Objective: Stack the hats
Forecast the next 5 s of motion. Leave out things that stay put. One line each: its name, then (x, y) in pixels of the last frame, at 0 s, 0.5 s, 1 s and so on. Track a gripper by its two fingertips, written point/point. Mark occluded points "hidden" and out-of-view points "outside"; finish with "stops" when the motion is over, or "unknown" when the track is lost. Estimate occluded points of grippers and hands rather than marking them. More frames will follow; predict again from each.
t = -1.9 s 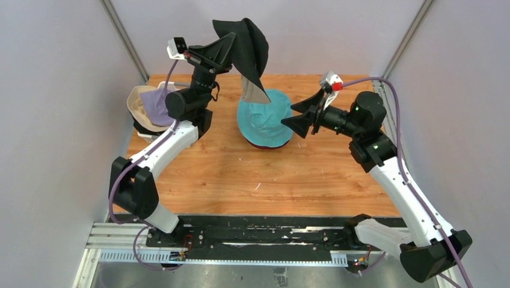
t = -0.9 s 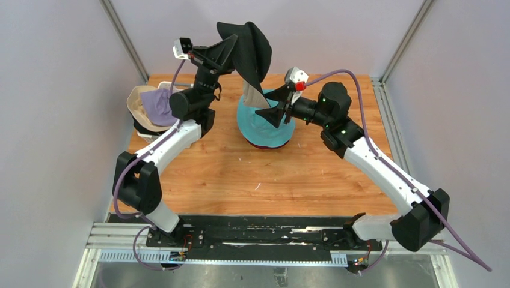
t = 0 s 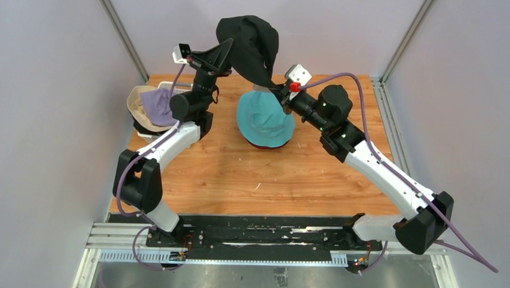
black smiley bucket hat: (253, 48) (255, 52) (255, 55) (255, 55) (265, 53) (274, 51) (273, 64) (271, 78) (269, 90) (268, 99) (268, 105)
robot's left gripper: (232, 38)/(232, 38) (229, 48)/(229, 48) (223, 55)/(223, 55) (219, 66)/(219, 66) (233, 63)/(233, 63) (242, 47)/(242, 47) (245, 61)/(245, 61) (244, 78)/(244, 78) (243, 91)/(243, 91) (243, 103)/(243, 103) (244, 106)/(244, 106)
robot's right gripper: (269, 86)/(269, 86) (285, 72)/(286, 72) (288, 58)/(288, 58) (287, 49)/(287, 49) (300, 55)/(301, 54) (307, 51)/(308, 50) (306, 64)/(307, 64) (304, 82)/(304, 82) (301, 100)/(301, 100) (297, 115)/(298, 114) (296, 126)/(297, 125)

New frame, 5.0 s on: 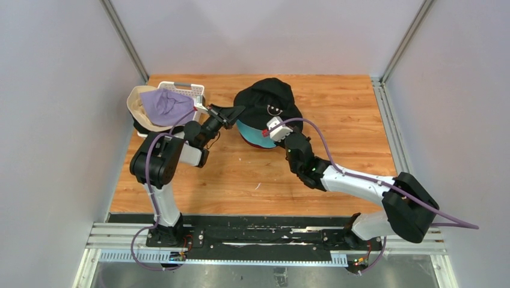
robot's left gripper: (244, 106)/(244, 106) (243, 107)/(243, 107) (241, 106)/(240, 101) (233, 110)/(232, 104) (227, 101)/(224, 95) (230, 108)/(228, 102) (233, 102)/(231, 96) (238, 101)/(237, 98) (241, 99)/(241, 99) (241, 101)/(241, 101) (239, 103)/(239, 103)
robot's right gripper: (296, 127)/(296, 127) (294, 144)/(303, 136) (304, 129)/(321, 121) (333, 100)/(353, 99) (332, 98)/(343, 102) (329, 99)/(333, 104) (326, 99)/(328, 104) (326, 100)/(327, 106) (320, 105)/(320, 110) (306, 107)/(305, 112) (299, 110)/(297, 114)

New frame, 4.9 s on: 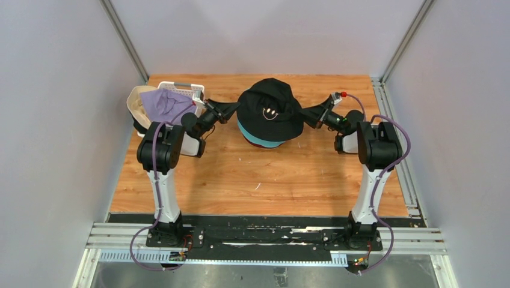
robot's left gripper: (240, 103)/(240, 103) (238, 104)/(238, 104) (238, 111)/(238, 111) (238, 114)/(238, 114) (231, 117)/(231, 117) (230, 115)/(230, 114) (237, 108)/(237, 106) (240, 106)/(239, 105) (242, 116)/(242, 116) (249, 129)/(249, 128) (266, 140)/(266, 138)
robot's right gripper: (299, 110)/(298, 114) (298, 114)/(298, 114) (297, 117)/(297, 117) (297, 118)/(297, 118) (304, 124)/(304, 124) (306, 126)/(306, 126) (308, 116)/(307, 119) (298, 115)/(297, 118) (296, 118)/(295, 121) (301, 122)/(300, 124) (309, 127)/(309, 130)

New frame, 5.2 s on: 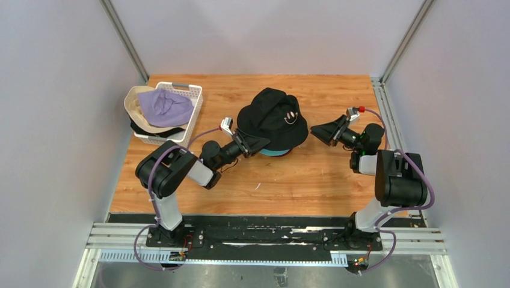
robot's left gripper: (270, 141)/(270, 139) (265, 146)/(265, 143) (257, 144)/(257, 141) (237, 137)/(237, 135) (234, 131)/(235, 129) (239, 128)/(240, 125) (244, 124)/(245, 122) (247, 126)/(247, 126) (243, 125)/(243, 125) stops
robot's right gripper: (312, 127)/(311, 131) (311, 130)/(311, 134) (307, 129)/(305, 134) (301, 123)/(300, 124) (300, 118)/(300, 119) (300, 115)/(300, 116) (300, 116)/(300, 116) (300, 116)/(300, 116) (299, 119)/(299, 120) (298, 124)/(298, 124) (304, 133)/(304, 134)

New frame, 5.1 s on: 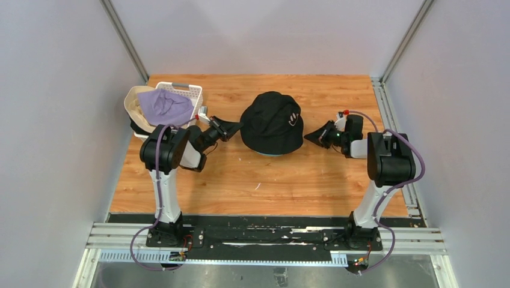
robot's left gripper: (243, 123)/(243, 123) (243, 123)/(243, 123) (241, 126)/(241, 126) (246, 133)/(246, 133) (248, 134)/(248, 134) (248, 134)/(248, 134) (249, 134)/(249, 134) (250, 133)/(250, 133) (251, 133)/(251, 133) (243, 129)/(243, 129) (236, 108)/(236, 108)
robot's right gripper: (305, 136)/(305, 137) (310, 135)/(312, 137) (306, 133)/(310, 138) (304, 131)/(306, 138) (303, 127)/(302, 134) (299, 126)/(299, 129) (300, 128)/(300, 128) (307, 136)/(307, 136) (305, 137)/(305, 138) (305, 141)/(312, 145) (310, 137)/(317, 141)

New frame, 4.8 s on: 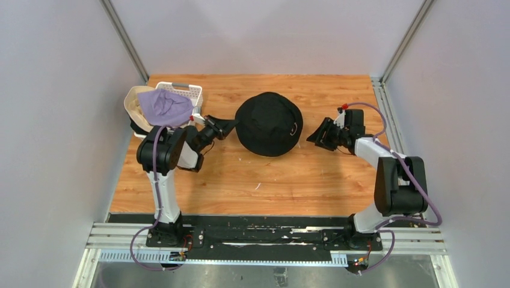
robot's left gripper: (238, 120)/(238, 120) (236, 108)/(236, 106) (227, 102)/(226, 99) (223, 127)/(227, 122) (231, 133)/(233, 128) (229, 130)/(230, 125) (236, 128)/(237, 124) (240, 123)/(240, 123) (237, 111)/(237, 111) stops
robot's right gripper: (308, 139)/(315, 144) (311, 136)/(318, 140) (312, 125)/(319, 128) (311, 125)/(318, 128) (310, 126)/(316, 129) (309, 126)/(316, 129) (309, 126)/(316, 129) (309, 125)/(315, 128) (305, 125)/(310, 128) (302, 123)/(305, 126) (296, 119)/(299, 121)

